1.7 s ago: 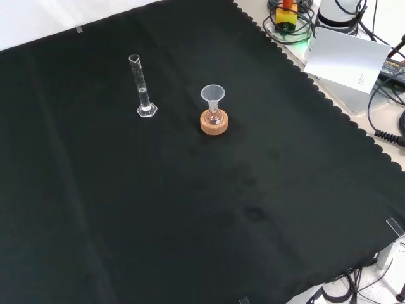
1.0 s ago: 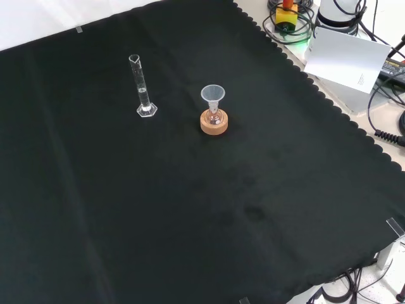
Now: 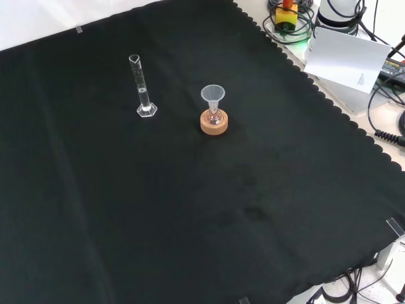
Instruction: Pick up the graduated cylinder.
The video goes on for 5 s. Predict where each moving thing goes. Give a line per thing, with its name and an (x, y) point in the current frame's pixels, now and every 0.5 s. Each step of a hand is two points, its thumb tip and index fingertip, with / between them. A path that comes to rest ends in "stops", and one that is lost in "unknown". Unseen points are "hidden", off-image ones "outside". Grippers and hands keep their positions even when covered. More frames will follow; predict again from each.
white and black robot hand: outside outside (113, 29)/(151, 37) (106, 31)/(146, 39) (108, 41)/(144, 47) (113, 46)/(146, 49) (118, 55)/(149, 56) (121, 65)/(151, 63) (124, 75)/(153, 71) (127, 85)/(156, 79) (128, 89)/(156, 82)

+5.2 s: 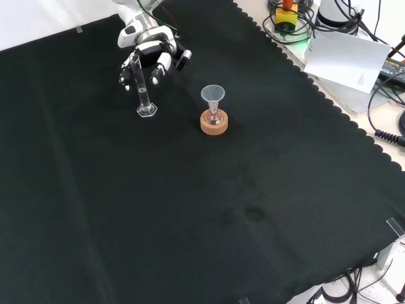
glass graduated cylinder: (142, 87) (142, 87) (142, 87) (142, 87) (142, 87) (141, 87) (141, 87) (142, 83) (143, 77) (147, 67) (160, 56)
white and black robot hand: (128, 89)/(155, 83) (126, 91)/(151, 85) (128, 94)/(151, 88) (130, 97)/(151, 90) (133, 99)/(151, 92) (134, 100)/(150, 93) (135, 100)/(149, 93) (136, 96)/(150, 90) (138, 89)/(152, 87) (140, 79)/(155, 78) (152, 67)/(169, 65)

